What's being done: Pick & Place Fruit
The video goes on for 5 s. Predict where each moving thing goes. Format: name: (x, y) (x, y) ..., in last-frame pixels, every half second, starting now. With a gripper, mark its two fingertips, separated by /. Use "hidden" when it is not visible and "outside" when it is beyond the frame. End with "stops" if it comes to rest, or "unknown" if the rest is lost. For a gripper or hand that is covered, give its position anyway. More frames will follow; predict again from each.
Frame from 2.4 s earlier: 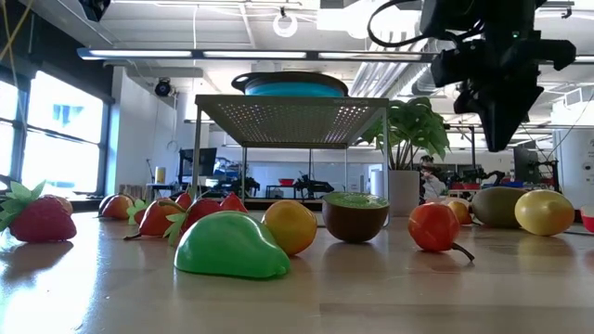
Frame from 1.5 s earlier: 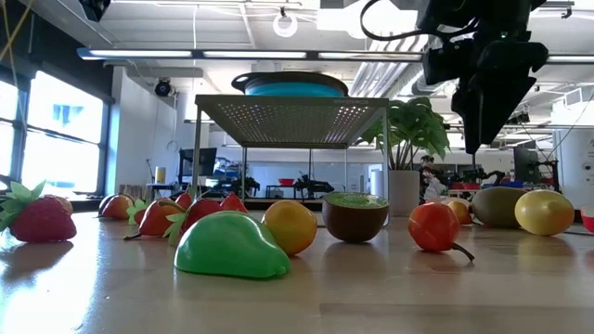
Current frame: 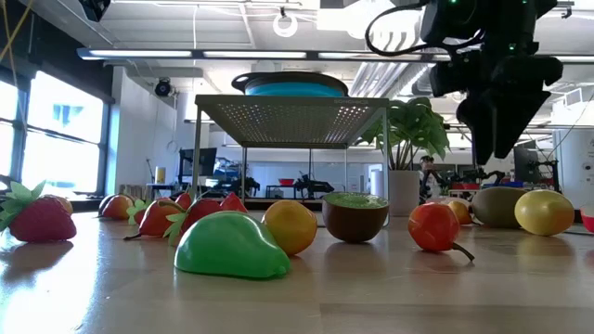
whole brown kiwi: (501, 207) (501, 207) (501, 207) (501, 207) (501, 207) (501, 207) (499, 203) (487, 182) (475, 162) (466, 146) hidden
robot's right gripper: (497, 160)/(481, 165) (497, 162)/(477, 168) (503, 187)/(481, 187) (511, 187)/(488, 188) (514, 203)/(491, 202) (502, 202)/(482, 201) (509, 214)/(491, 210) (505, 213)/(492, 210) (489, 196)/(480, 195) (449, 124)/(443, 135) (443, 11)/(434, 41)

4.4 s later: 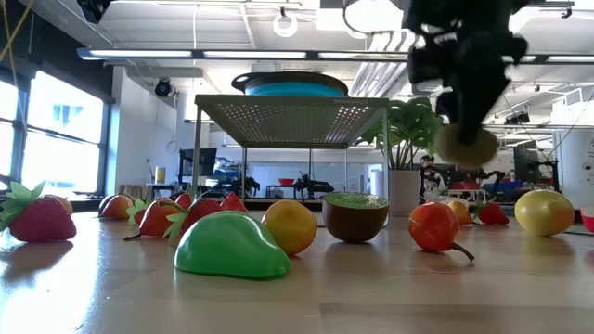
whole brown kiwi: (466, 146) hidden hidden (293, 7) (306, 41) hidden hidden hidden hidden hidden hidden
robot's right gripper: (461, 142)/(454, 150) (448, 35)/(439, 61) outside outside (294, 35)/(304, 48) (311, 74)/(322, 81) (309, 76)/(324, 85) (316, 18)/(327, 33) outside outside outside

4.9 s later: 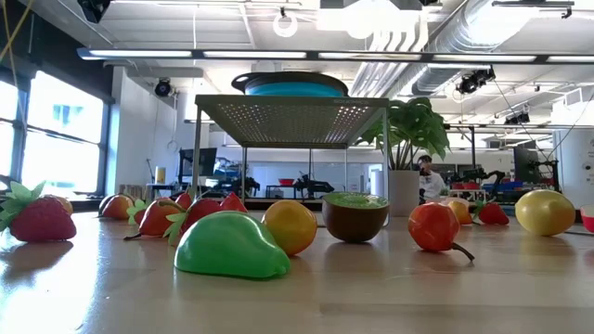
robot's right gripper: outside (426, 8)/(426, 8) outside outside outside outside outside outside outside (470, 32)/(470, 32) (473, 92)/(473, 92)

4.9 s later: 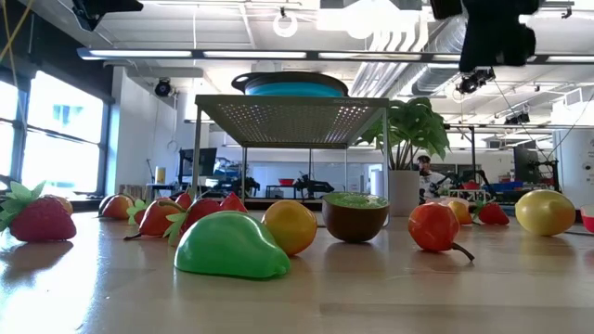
small orange fruit: (455, 212) (455, 212) (455, 212) (455, 212) (455, 212) (454, 212) (454, 212) (456, 195) (450, 139) (410, 50) hidden
robot's right gripper: (467, 75)/(467, 75) (482, 150)/(482, 150) (464, 171)/(466, 171) (440, 182)/(471, 191) (439, 213)/(471, 216) (435, 219)/(461, 220) (440, 220)/(456, 221) (448, 216)/(465, 219) (439, 138)/(452, 151) (386, 16)/(391, 37) outside

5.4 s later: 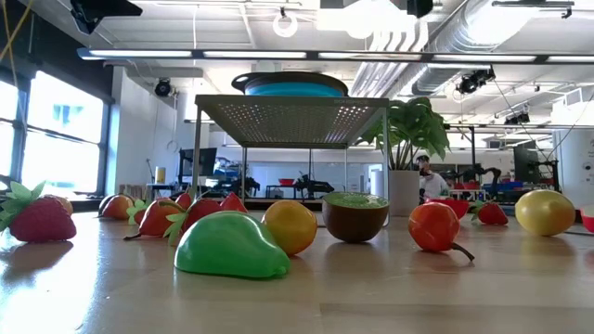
small orange fruit: hidden hidden hidden hidden (289, 29) (291, 37) (292, 45) (291, 51) hidden hidden hidden
robot's right gripper: outside outside outside outside/(294, 5) (282, 31)/(291, 38) (284, 39)/(293, 46) (284, 41)/(294, 48) (283, 42)/(295, 50) (286, 26)/(301, 37) outside outside/(393, 7)

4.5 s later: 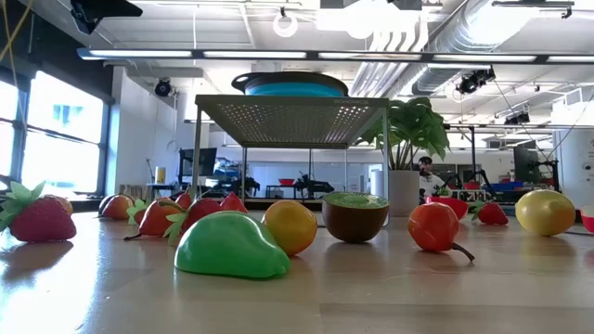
robot's right gripper: outside outside/(393, 7) (426, 36)/(438, 47) (430, 32)/(435, 44) (428, 77)/(435, 94) (436, 122)/(425, 129) (454, 148)/(445, 156) (430, 151)/(448, 166) (425, 175)/(456, 184) (420, 188)/(456, 202) (422, 197)/(455, 212)

